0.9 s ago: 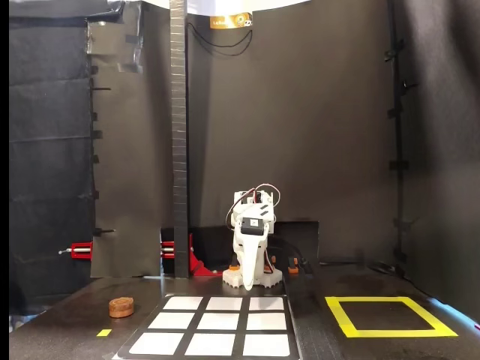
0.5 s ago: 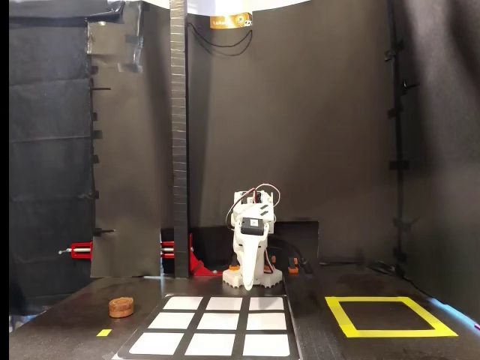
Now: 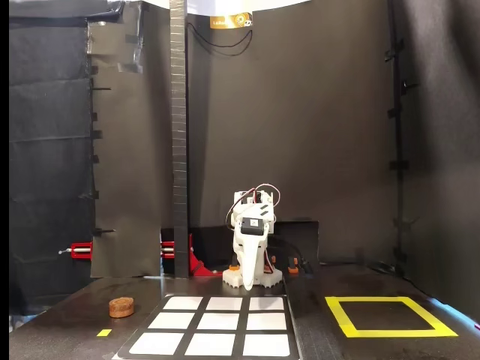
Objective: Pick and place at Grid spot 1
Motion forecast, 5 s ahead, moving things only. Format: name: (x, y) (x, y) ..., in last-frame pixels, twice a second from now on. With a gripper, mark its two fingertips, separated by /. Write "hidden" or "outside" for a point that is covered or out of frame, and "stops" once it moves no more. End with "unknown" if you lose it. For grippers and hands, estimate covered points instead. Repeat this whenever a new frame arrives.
brown wooden disc: (121, 308) (121, 308) (121, 308) (121, 304) (121, 308) (121, 308) (123, 308) (125, 309) (126, 308) (121, 307) (127, 272)
gripper: (240, 280)/(240, 280) (240, 280)/(240, 280) (235, 278)/(235, 278) (212, 268)/(212, 268) (201, 265)/(201, 265) (123, 264)/(123, 264) (101, 263)/(117, 270) (102, 291)/(130, 302) (95, 313)/(124, 325) (98, 321)/(113, 326) (109, 266)/(124, 270)

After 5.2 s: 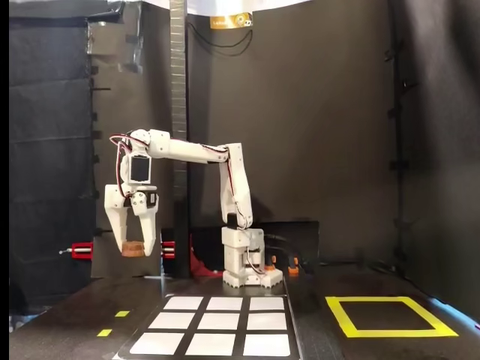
brown wooden disc: (133, 249) (186, 256) (213, 255) (240, 254) (260, 325) (261, 339) stops
gripper: (114, 256)/(130, 261) (170, 266)/(178, 271) (221, 266)/(221, 270) (230, 266)/(226, 270) (248, 342)/(246, 357) (246, 358)/outside (242, 311)/(242, 331) (227, 267)/(220, 278) (220, 264)/(220, 264) (211, 216)/(211, 216) (228, 245)/(228, 245)

